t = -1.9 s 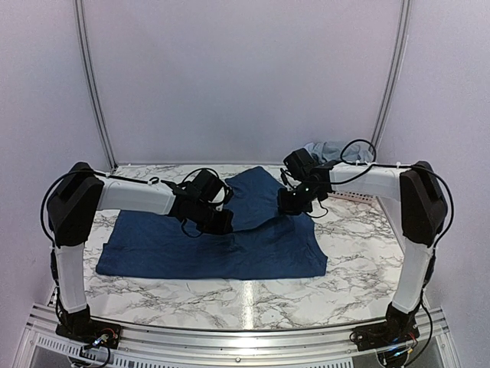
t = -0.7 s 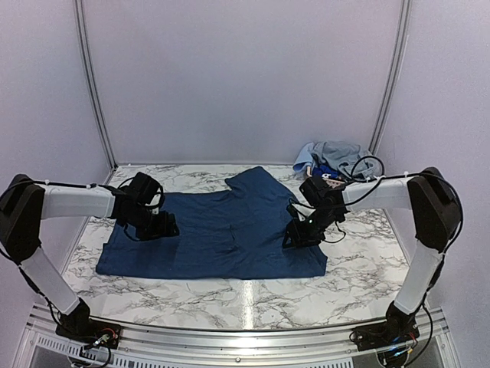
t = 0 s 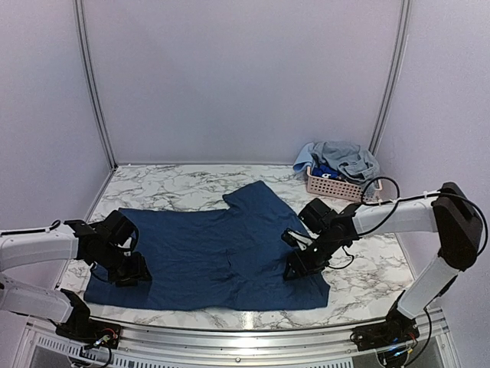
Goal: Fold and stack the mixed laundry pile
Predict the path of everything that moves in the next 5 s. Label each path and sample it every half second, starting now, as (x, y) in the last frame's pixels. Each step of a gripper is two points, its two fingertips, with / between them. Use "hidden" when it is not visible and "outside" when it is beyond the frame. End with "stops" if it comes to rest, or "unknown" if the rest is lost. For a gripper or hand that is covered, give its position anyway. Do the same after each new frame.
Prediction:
robot's left gripper: (138, 283)/(151, 278) (125, 227)/(147, 215) (113, 200)/(129, 190) (115, 197)/(131, 189) (114, 203)/(129, 195) (118, 202)/(129, 197) (122, 206)/(129, 204) (128, 205)/(128, 205) (126, 195)/(126, 195) stops
robot's right gripper: (286, 280)/(298, 277) (293, 214)/(307, 214) (280, 196)/(291, 196) (286, 207)/(291, 206) (290, 201)/(290, 201) (292, 197)/(292, 197) (292, 198)/(292, 198) (292, 198)/(292, 198) (292, 182)/(292, 182) (285, 193)/(291, 192) (283, 198)/(288, 197)

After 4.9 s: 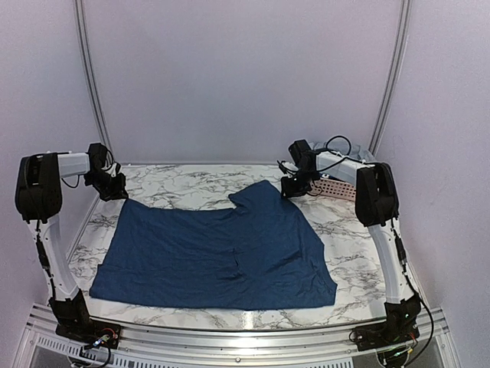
robot's left gripper: (127, 196)/(127, 196) (128, 196)/(128, 196) (130, 194)/(130, 194) (130, 194)/(130, 194) (130, 194)/(130, 194) (131, 191)/(131, 191) (127, 189)/(127, 189) (120, 199)/(120, 199) (114, 217)/(114, 217) (114, 228)/(114, 228) (112, 221)/(112, 221)
robot's right gripper: (282, 198)/(289, 197) (286, 196)/(286, 196) (289, 185)/(294, 185) (281, 198)/(290, 196) (282, 198)/(282, 198) (291, 192)/(291, 192) (294, 186)/(294, 186) (300, 197)/(300, 197) (303, 227)/(303, 227) (300, 226)/(300, 226) (304, 230)/(304, 230)

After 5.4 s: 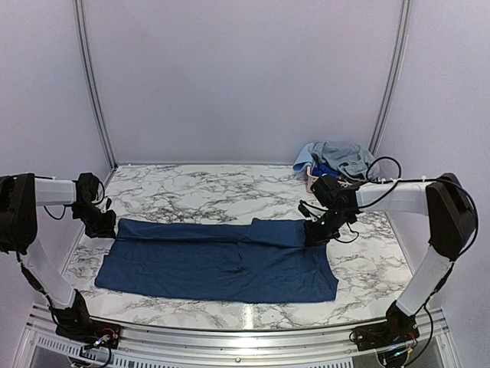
robot's left gripper: (114, 235)/(114, 235) (112, 232)/(112, 232) (109, 221)/(109, 221) (110, 233)/(110, 233) (125, 183)/(143, 180) (227, 202)/(241, 202) (245, 228)/(257, 227) (254, 226)/(261, 225) (259, 222)/(259, 222) (261, 225)/(261, 225) (242, 257)/(249, 263)
robot's right gripper: (306, 245)/(306, 245) (305, 237)/(305, 237) (307, 230)/(307, 230) (308, 250)/(309, 250) (309, 210)/(322, 211) (298, 223)/(307, 225) (297, 228)/(307, 230) (299, 228)/(304, 229) (300, 218)/(300, 218) (303, 225)/(303, 225) (299, 260)/(304, 260)

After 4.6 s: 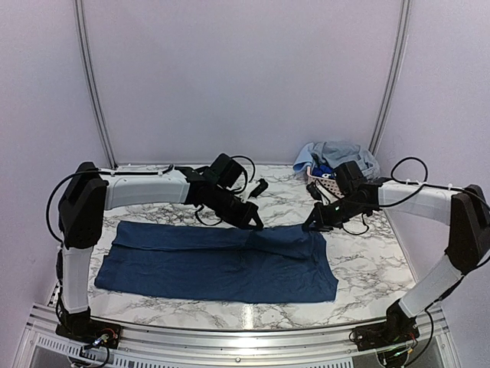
dark blue t-shirt: (219, 263) (219, 263) (219, 263) (213, 258) (191, 234) (191, 233) (192, 233) (204, 242) (216, 255) (221, 251) (238, 238)
robot's left gripper: (261, 228)/(261, 228) (240, 255)/(248, 262) (208, 193)/(233, 199) (167, 207)/(193, 204) (141, 210)/(168, 206) (148, 220)/(161, 221) (161, 258)/(165, 261) (197, 283)/(200, 285) (246, 263)/(251, 266) (195, 235)/(201, 236) (190, 245)/(195, 247)
robot's right gripper: (303, 228)/(303, 228) (299, 261)/(304, 261) (286, 239)/(297, 238) (275, 254)/(287, 251) (255, 197)/(267, 193) (267, 221)/(274, 220) (267, 202)/(273, 201) (270, 185)/(280, 184) (273, 205)/(282, 204) (260, 220)/(267, 219) (273, 196)/(280, 194)

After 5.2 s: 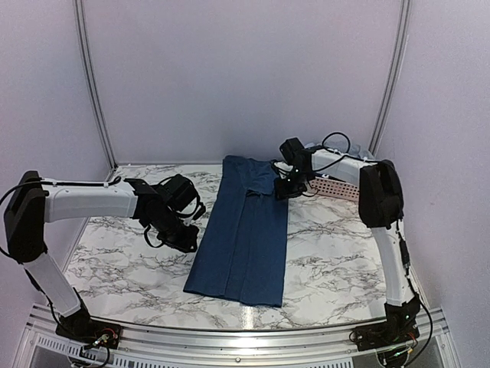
dark blue t-shirt: (243, 234) (244, 234) (250, 241) (250, 241) (250, 241) (250, 242) (251, 238) (251, 229) (252, 216) (252, 212) (251, 212)
robot's left gripper: (191, 249)/(196, 250) (209, 275)/(211, 276) (217, 295)/(221, 298) (188, 295)/(198, 298) (193, 299)/(201, 301) (202, 306)/(202, 306) (206, 309)/(206, 309) (215, 256)/(215, 256) (218, 212)/(218, 212) (218, 206)/(218, 206) (212, 207)/(223, 206)
robot's right gripper: (276, 200)/(284, 198) (257, 248)/(265, 245) (274, 261)/(284, 258) (293, 295)/(304, 293) (288, 307)/(298, 306) (289, 312)/(292, 312) (286, 314)/(286, 314) (284, 258)/(284, 258) (285, 219)/(285, 219) (283, 206)/(283, 206) (277, 205)/(287, 206)

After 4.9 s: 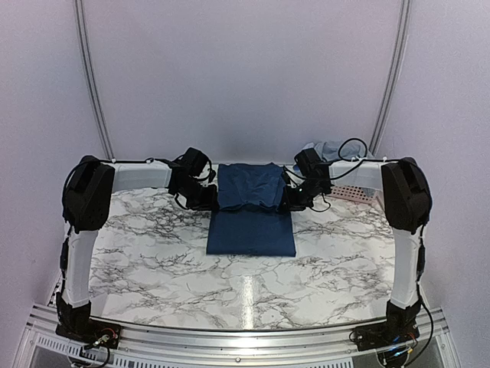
dark blue t-shirt: (251, 212) (251, 212) (251, 212) (251, 212) (252, 212) (251, 216) (250, 221) (250, 223) (249, 217) (242, 236) (246, 242)
robot's left gripper: (216, 208)/(218, 208) (204, 208)/(225, 203) (223, 253)/(240, 244) (199, 253)/(216, 244) (199, 255)/(208, 255) (209, 255)/(211, 255) (204, 275)/(204, 275) (210, 233)/(210, 233) (216, 207)/(216, 207) (198, 241)/(198, 241) (200, 211)/(200, 211)
robot's right gripper: (280, 209)/(285, 209) (272, 199)/(286, 202) (261, 247)/(271, 254) (284, 250)/(293, 257) (297, 251)/(306, 253) (291, 253)/(292, 253) (293, 268)/(293, 268) (292, 233)/(292, 233) (281, 211)/(281, 211) (279, 253)/(279, 253) (292, 228)/(292, 228)

